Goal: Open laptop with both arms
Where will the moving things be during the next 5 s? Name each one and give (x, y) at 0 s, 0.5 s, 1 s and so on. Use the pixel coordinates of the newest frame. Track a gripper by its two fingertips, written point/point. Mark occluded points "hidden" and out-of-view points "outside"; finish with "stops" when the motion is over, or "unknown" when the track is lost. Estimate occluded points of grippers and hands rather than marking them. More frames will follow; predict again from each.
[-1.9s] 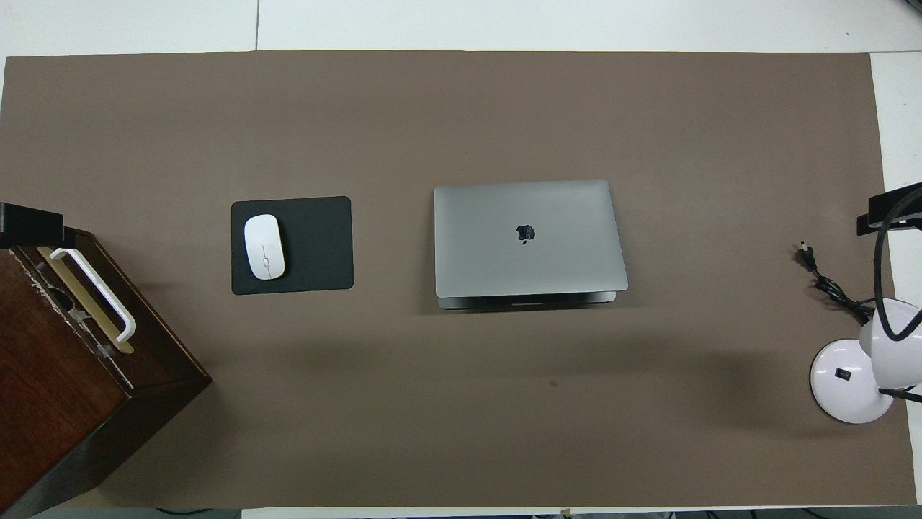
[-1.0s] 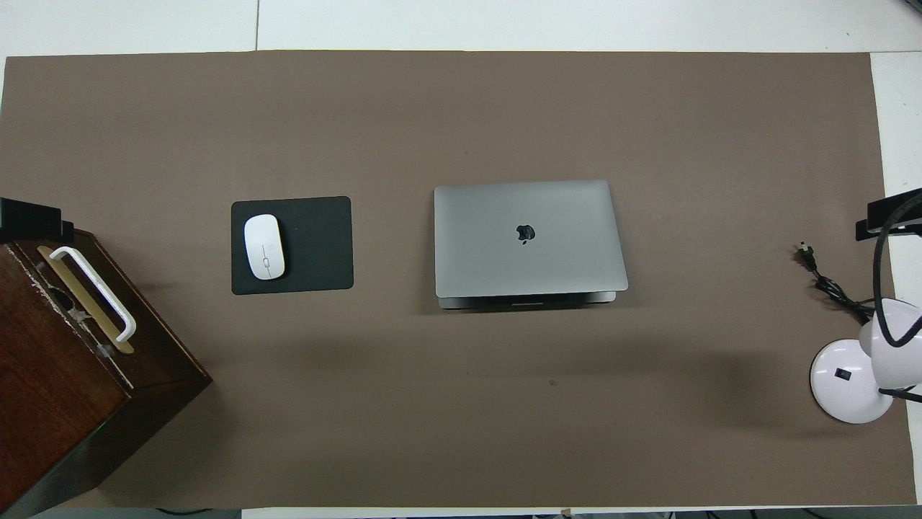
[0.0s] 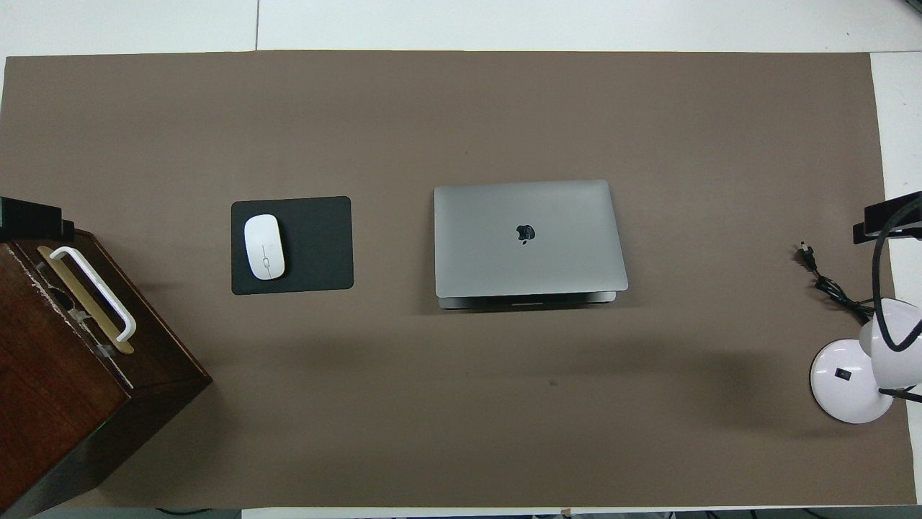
robot's left gripper: (60, 233)/outside (37, 235)/(36, 235) (82, 235)/(81, 235) (184, 245)/(183, 245) (266, 255)/(265, 255) (348, 276)/(348, 276) (394, 284)/(394, 284) (429, 299)/(428, 299) (443, 305)/(442, 304) (443, 304)/(443, 304) (449, 295)/(448, 295)
robot's right gripper: outside/(859, 235) outside/(858, 238) (883, 217)/(821, 206) (827, 193)/(779, 177) (721, 188)/(684, 167) (643, 202)/(613, 174) (588, 223)/(576, 185) (573, 236)/(568, 196) (549, 266)/(540, 226) (531, 281)/(521, 241) (535, 294)/(523, 255)

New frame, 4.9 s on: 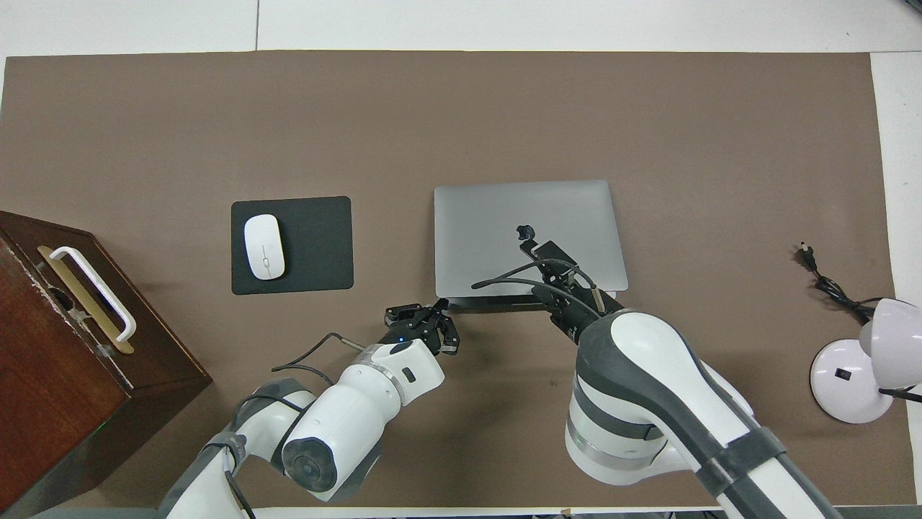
robot's right gripper: (535, 292)/(523, 253) (534, 298)/(522, 259) (527, 304)/(514, 265) (513, 311)/(500, 272) (515, 310)/(501, 272) (520, 308)/(507, 269) (526, 294)/(514, 255) (539, 275)/(527, 236) (541, 244)/(528, 206) (554, 186)/(545, 143) (580, 155)/(568, 113)

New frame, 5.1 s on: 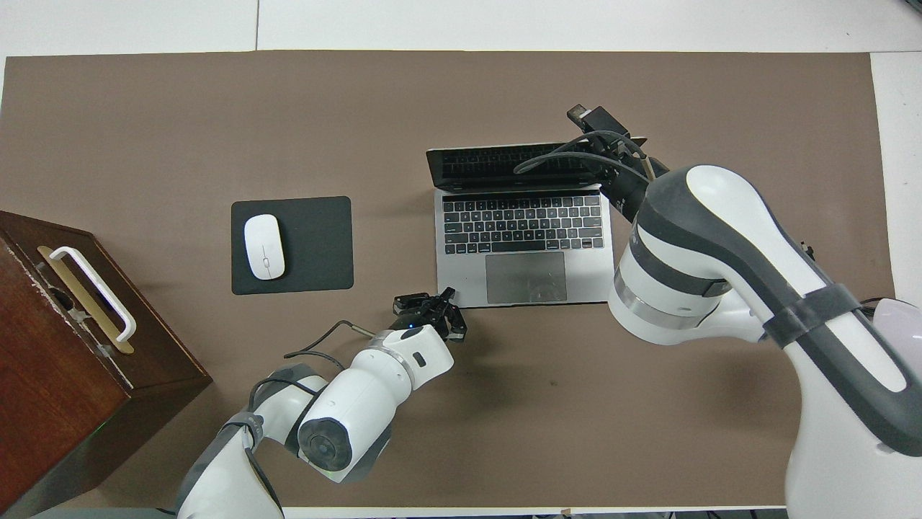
robot's left gripper: (451, 290)/(451, 290) (451, 290)/(451, 290) (449, 288)/(448, 288) (449, 288)/(448, 288) (449, 288)/(448, 288) (448, 282)/(447, 282) (435, 272)/(434, 272) (417, 252)/(416, 252) (352, 241)/(352, 241) (235, 260)/(234, 260) (133, 270)/(117, 269)
robot's right gripper: (583, 154)/(571, 112) (585, 155)/(570, 115) (600, 143)/(582, 105) (603, 139)/(584, 101) (564, 121)/(544, 81) (569, 103)/(545, 66) (606, 64)/(567, 40) (718, 22)/(664, 23) (829, 71)/(762, 99) (880, 156)/(807, 172) (884, 220)/(807, 197)

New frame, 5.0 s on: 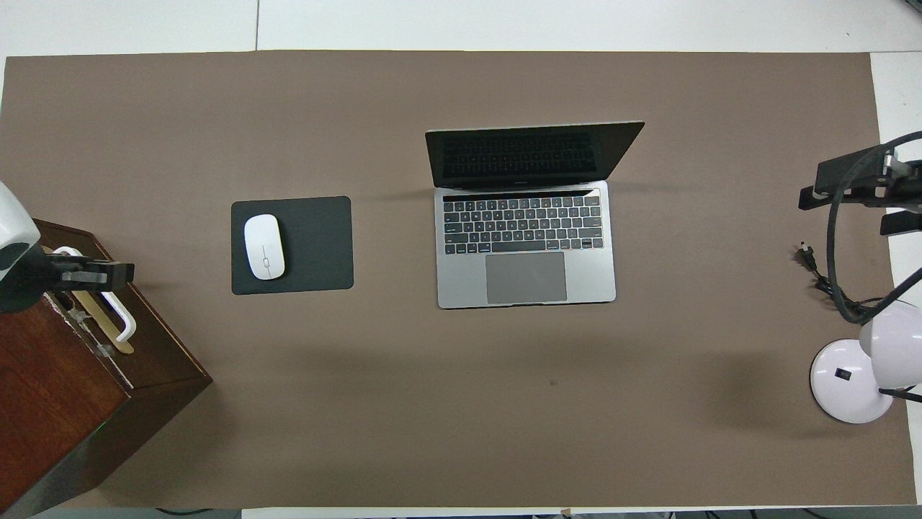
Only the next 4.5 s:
robot's left gripper: (131, 271)/(113, 269) (107, 271)/(34, 270) (84, 263)/(6, 264) (51, 234)/outside (68, 234)/outside (68, 229)/outside (67, 226)/outside (67, 228)/outside (70, 241)/outside (65, 241)/outside
robot's right gripper: (884, 222)/(807, 198) (905, 237)/(824, 222) (919, 230)/(840, 217) (912, 230)/(833, 216) (906, 221)/(827, 208) (902, 220)/(823, 208) (902, 220)/(823, 208) (907, 221)/(827, 209) stops

